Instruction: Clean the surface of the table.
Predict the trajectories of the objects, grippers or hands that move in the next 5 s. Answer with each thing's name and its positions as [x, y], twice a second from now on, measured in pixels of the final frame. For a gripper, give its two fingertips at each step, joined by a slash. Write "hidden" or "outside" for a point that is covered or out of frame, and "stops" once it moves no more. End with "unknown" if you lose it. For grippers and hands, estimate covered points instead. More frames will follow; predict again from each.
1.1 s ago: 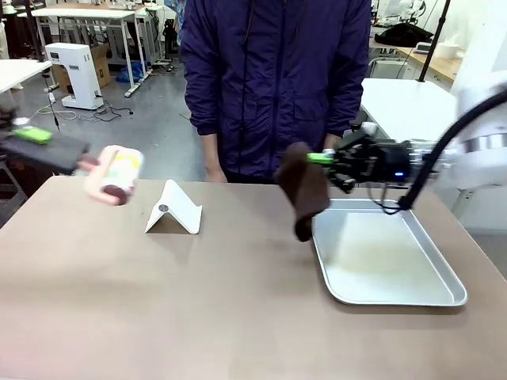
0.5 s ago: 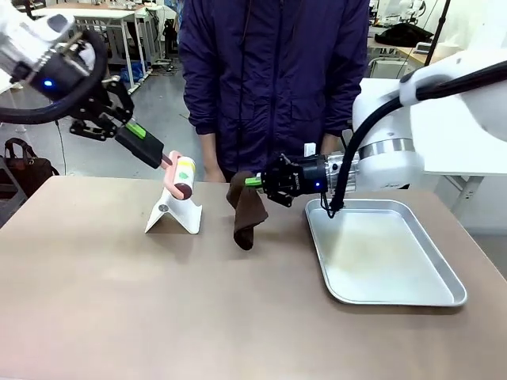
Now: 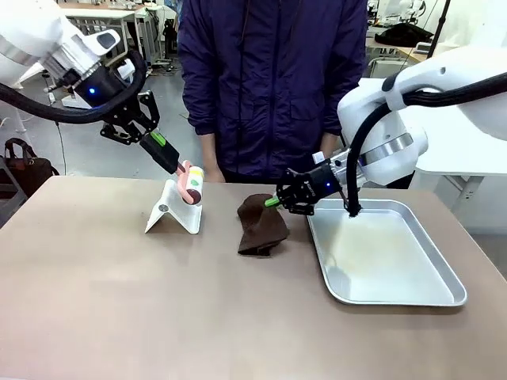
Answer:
pink lint roller with black handle: [174, 167] [177, 173] [179, 174] [180, 179] [182, 191] [186, 194] [185, 192] [185, 194] [185, 195] [181, 195] [180, 196]
brown cloth: [262, 226] [270, 230] [270, 230] [270, 230] [269, 234] stops
robot's left gripper: [165, 146]/[158, 151] [170, 153]/[163, 158] [171, 155]/[164, 160] [171, 159]/[164, 163] [175, 173]/[168, 176] [180, 173]/[173, 177] [179, 172]/[172, 175] [180, 174]/[172, 178] [179, 175]/[172, 178] [182, 172]/[156, 183] [182, 169]/[151, 181]
robot's right gripper: [267, 209]/[266, 206] [282, 213]/[280, 211] [281, 213]/[279, 211] [281, 214]/[279, 212] [278, 223]/[277, 221] [279, 223]/[277, 221] [279, 223]/[277, 221] [279, 223]/[277, 221] [279, 223]/[277, 221] [289, 230]/[273, 211] [293, 232]/[273, 209]

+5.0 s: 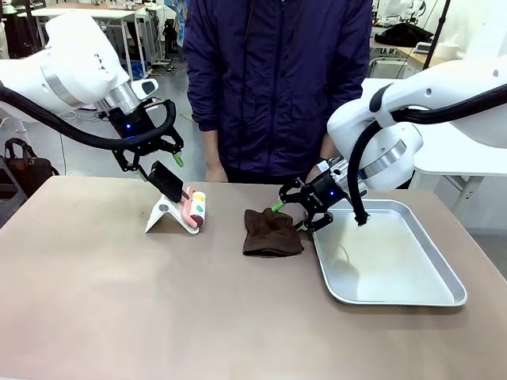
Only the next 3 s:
robot's left gripper: [182, 169]/[151, 181] [178, 162]/[146, 176] [134, 153]/[108, 177] [28, 136]/[40, 176] [17, 144]/[41, 181] [3, 142]/[28, 181] [6, 143]/[31, 181]
robot's right gripper: [293, 232]/[273, 209] [296, 226]/[275, 200] [338, 209]/[320, 179] [407, 217]/[414, 171] [419, 216]/[430, 173] [421, 217]/[434, 172] [422, 217]/[435, 172]

